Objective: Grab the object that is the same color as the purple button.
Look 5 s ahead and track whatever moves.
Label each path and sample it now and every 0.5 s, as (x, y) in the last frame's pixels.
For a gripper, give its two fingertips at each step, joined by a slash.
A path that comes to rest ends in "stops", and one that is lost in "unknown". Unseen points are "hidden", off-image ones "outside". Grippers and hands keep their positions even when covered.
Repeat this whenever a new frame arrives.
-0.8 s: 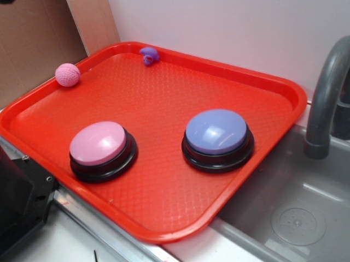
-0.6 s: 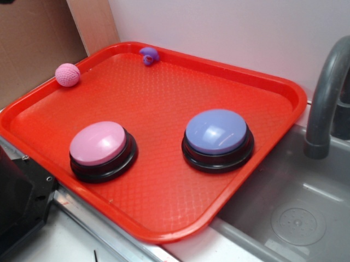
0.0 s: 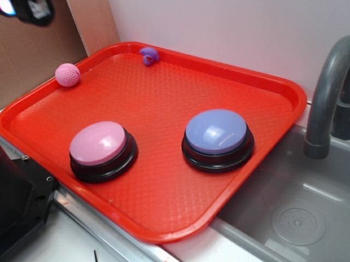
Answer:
small purple rubber duck: (149, 56) (149, 56) (149, 56) (149, 56) (149, 56) (149, 56) (149, 56) (149, 56) (149, 56) (123, 47) (80, 33)
robot's right gripper: (18, 24)/(45, 33) (69, 47)/(96, 60) (59, 45)/(88, 54) (67, 49)/(97, 58) (75, 58)/(104, 66) (117, 56)/(142, 64) (123, 55)/(147, 64) (133, 63)/(156, 72) (141, 63)/(161, 70) (131, 67)/(146, 74) (79, 40)/(97, 43)

